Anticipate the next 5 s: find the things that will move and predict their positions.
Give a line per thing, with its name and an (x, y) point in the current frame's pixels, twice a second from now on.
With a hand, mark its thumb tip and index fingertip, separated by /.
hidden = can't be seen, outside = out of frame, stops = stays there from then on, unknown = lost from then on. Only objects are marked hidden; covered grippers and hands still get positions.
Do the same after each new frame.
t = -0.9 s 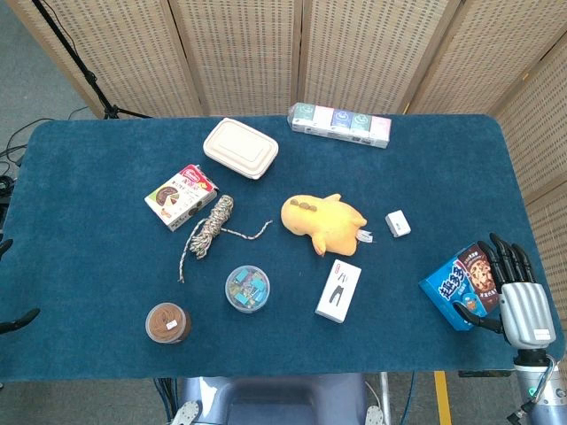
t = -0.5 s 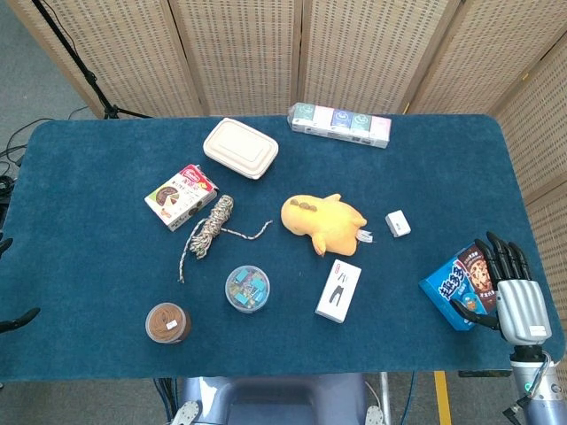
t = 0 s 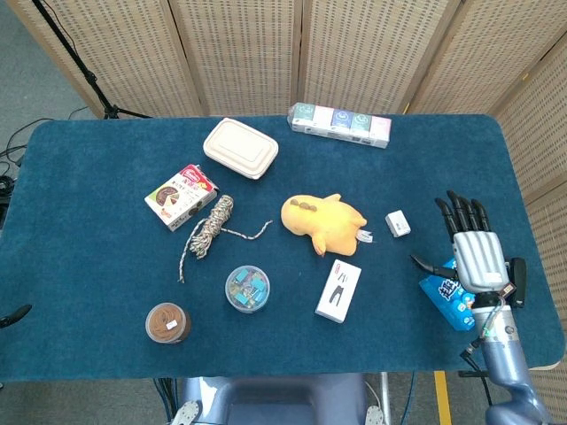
left robot hand: (31, 306)/(1, 237) (27, 305)/(0, 236) (12, 303)/(0, 236) (9, 302)/(0, 235) (11, 303)/(0, 236) (13, 303)/(0, 236) stops
right robot hand: (411, 256)/(437, 199) (305, 234)/(327, 180) (264, 225)/(287, 175) (271, 221)/(297, 179) (286, 224)/(311, 182) (305, 228)/(331, 186) (309, 236)/(336, 194) (279, 227)/(304, 185) (281, 224)/(307, 185) (299, 230)/(326, 188) (312, 234)/(340, 194)

